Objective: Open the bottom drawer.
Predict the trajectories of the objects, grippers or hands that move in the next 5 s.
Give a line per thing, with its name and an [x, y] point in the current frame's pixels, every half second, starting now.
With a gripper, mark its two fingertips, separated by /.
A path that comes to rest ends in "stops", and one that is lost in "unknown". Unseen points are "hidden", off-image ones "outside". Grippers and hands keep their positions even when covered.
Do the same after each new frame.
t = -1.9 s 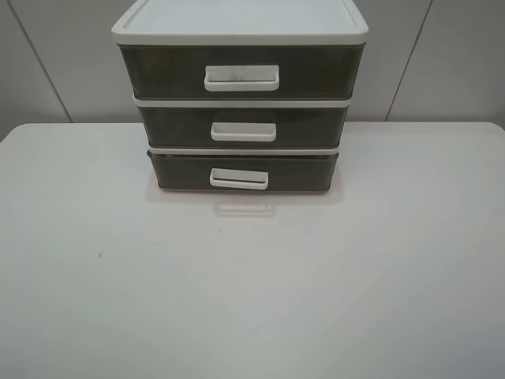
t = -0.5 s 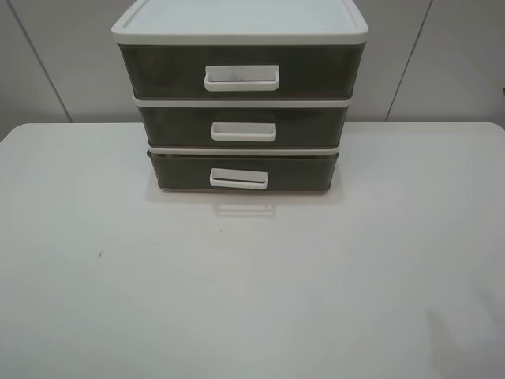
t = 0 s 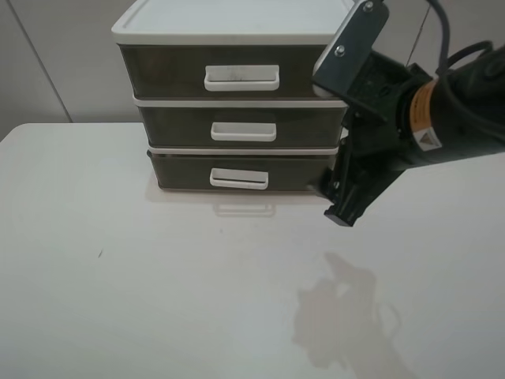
black robot gripper: [307, 186]/[320, 133] [278, 250]/[301, 190] [262, 241]/[276, 193] [252, 220]/[260, 176] [247, 212]/[253, 172] [243, 206]/[248, 169] [239, 203]/[244, 170] [240, 202]/[244, 176] [237, 194]/[239, 177] [238, 188]/[239, 179] [238, 187]/[239, 180]

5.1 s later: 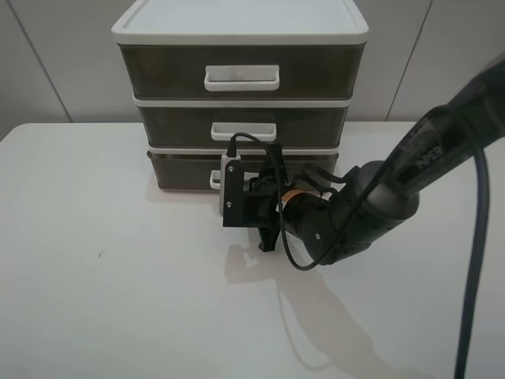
translucent brown drawer with white handle: [243, 163] [244, 171] [243, 182] [241, 194] [241, 201] stops
black robot gripper: [238, 186]/[239, 180] [240, 200]/[241, 194] [238, 219]/[239, 213] [233, 238]/[234, 231] [235, 251]/[236, 243] [237, 257]/[239, 240] [236, 250]/[242, 210] [252, 194]/[289, 133] [273, 173]/[315, 107] [292, 170]/[327, 113] outside

